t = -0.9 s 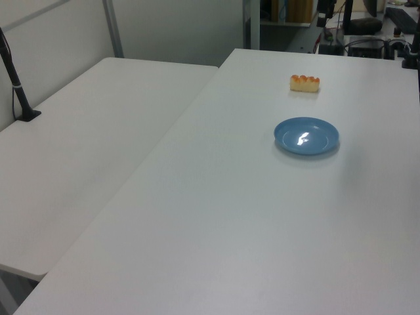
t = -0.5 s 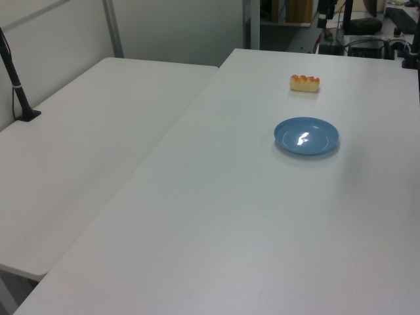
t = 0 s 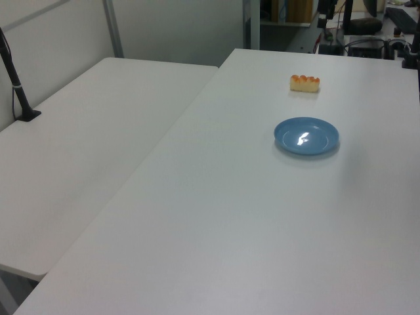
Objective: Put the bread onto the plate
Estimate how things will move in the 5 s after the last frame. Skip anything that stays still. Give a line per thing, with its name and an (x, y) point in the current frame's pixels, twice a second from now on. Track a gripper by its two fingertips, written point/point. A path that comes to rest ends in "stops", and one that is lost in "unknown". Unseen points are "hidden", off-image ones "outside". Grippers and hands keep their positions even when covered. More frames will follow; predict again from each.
gripper: (329, 20)/(322, 29) (329, 20)/(322, 29) (329, 20)/(322, 29) (329, 20)/(322, 29) (332, 18)/(328, 30) (338, 22)/(332, 35) (333, 36)/(324, 49) (312, 64)/(302, 75) (303, 72)/(291, 82) (300, 78)/(289, 88) (296, 78)/(293, 80)

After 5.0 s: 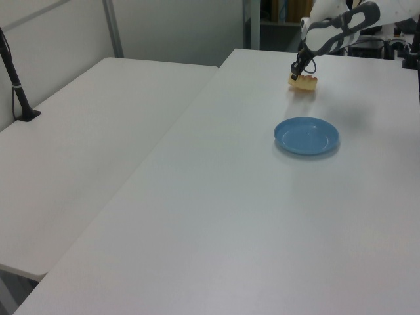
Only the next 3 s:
toasted bread loaf: (303, 82) (301, 75) (298, 93) (309, 110) (310, 120) (308, 128) (308, 132)
gripper: (296, 77)/(294, 79) (295, 61)/(293, 63) (285, 86)/(283, 89) (301, 111)/(300, 115) (299, 117)/(298, 121) (299, 118)/(294, 129) (299, 99)/(288, 116)

